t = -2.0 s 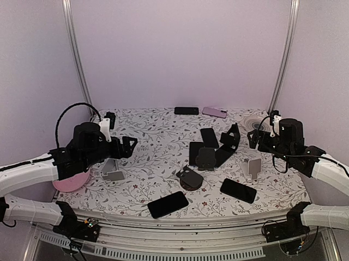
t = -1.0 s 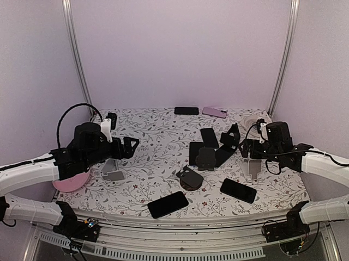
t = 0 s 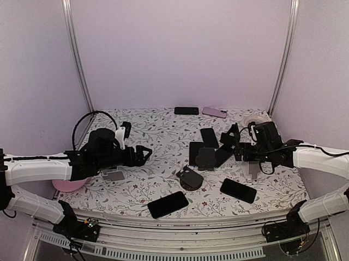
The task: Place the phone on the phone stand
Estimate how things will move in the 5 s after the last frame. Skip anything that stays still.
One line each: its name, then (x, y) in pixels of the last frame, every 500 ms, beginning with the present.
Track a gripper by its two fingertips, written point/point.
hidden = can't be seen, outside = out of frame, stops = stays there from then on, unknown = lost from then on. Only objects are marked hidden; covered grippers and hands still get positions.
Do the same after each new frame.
black phone: (238, 190) (238, 190) (238, 190) (238, 190) (238, 192) (237, 196) (236, 198) (226, 199) (215, 200) stops
robot's right gripper: (234, 150)/(254, 151) (230, 155)/(250, 153) (219, 182)/(239, 177) (221, 187)/(241, 184) (223, 186)/(242, 185) (223, 189)/(242, 189) (242, 190)/(261, 197) (232, 191)/(249, 200) (217, 196)/(237, 199) (202, 204)/(220, 193) (198, 201)/(216, 188)

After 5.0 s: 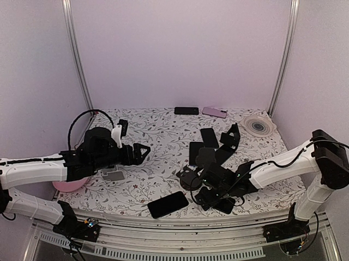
black phone: (217, 200) (221, 198) (225, 196) (224, 196) (225, 195) (228, 192) (234, 184) (246, 167) (254, 160) stops
robot's right gripper: (199, 201)/(216, 188) (209, 187)/(227, 179) (207, 190)/(225, 183) (207, 188)/(223, 182) (209, 187)/(223, 181) (214, 182)/(230, 177) (222, 170)/(238, 167) (237, 153)/(253, 152) (249, 142)/(264, 142) (250, 146)/(266, 146) (250, 145)/(265, 144)

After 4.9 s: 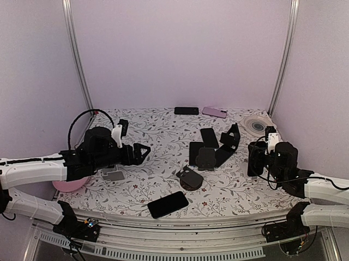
robot's right gripper: (250, 145)/(265, 145) (250, 144)/(266, 144) (248, 145)/(266, 144) (244, 138)/(264, 137) (236, 141)/(256, 140) (212, 163)/(232, 159) (211, 174)/(231, 173) (214, 170)/(234, 171) (219, 165)/(238, 167) (219, 164)/(238, 166) (221, 162)/(241, 165)

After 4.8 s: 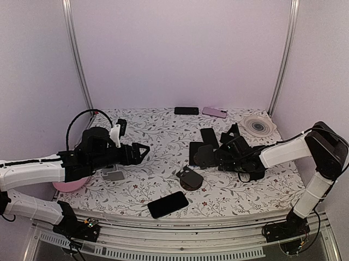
robot's right gripper: (221, 163)/(240, 165) (225, 162)/(244, 165) (225, 163)/(245, 165) (221, 164)/(240, 165) (215, 165)/(235, 165) (209, 151)/(229, 151) (219, 130)/(239, 132) (219, 132)/(235, 130) (219, 137)/(233, 134) (223, 137)/(230, 135) (226, 135)/(227, 135)

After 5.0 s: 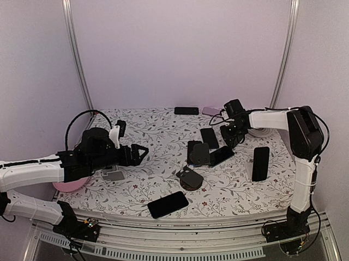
black folding phone stand: (230, 134) (228, 121) (224, 113) (207, 124) (191, 135) (186, 138) (185, 138) (177, 136) (173, 137) (171, 139) (174, 141)
robot's left gripper: (131, 150)/(148, 151) (134, 151)/(150, 151) (140, 149)/(154, 148) (145, 144)/(154, 139) (159, 144)/(162, 137) (176, 143)/(176, 138) (178, 137)/(178, 136) (169, 135)/(169, 135) (166, 139)/(166, 138) (162, 139)/(163, 138) (166, 140)/(166, 140)
robot's right gripper: (226, 135)/(227, 135) (224, 117)/(225, 117) (223, 108)/(224, 108) (209, 118)/(209, 117) (197, 130)/(197, 129) (193, 134)/(192, 133) (191, 134)/(191, 133) (194, 132)/(199, 121) (185, 138)/(202, 128) (180, 142)/(199, 133) (176, 146)/(194, 136)

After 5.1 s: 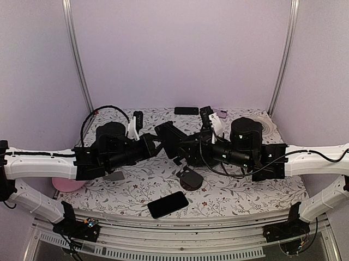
black folding phone stand: (174, 141) (176, 144) (182, 146) (200, 147) (221, 163) (231, 176) (234, 180) stops
robot's left gripper: (166, 140)/(167, 140) (168, 143)/(169, 143) (169, 145)/(174, 143) (161, 149)/(171, 145) (154, 146)/(164, 141) (154, 147)/(164, 142) (153, 149)/(162, 145) stops
robot's right gripper: (176, 146)/(194, 136) (179, 145)/(193, 139) (183, 146)/(198, 141) (198, 144)/(214, 142) (220, 161)/(236, 161) (228, 173)/(245, 173) (230, 175)/(246, 176) (229, 175)/(245, 175) (228, 175)/(246, 175) (224, 173)/(246, 174) (222, 168)/(244, 168)

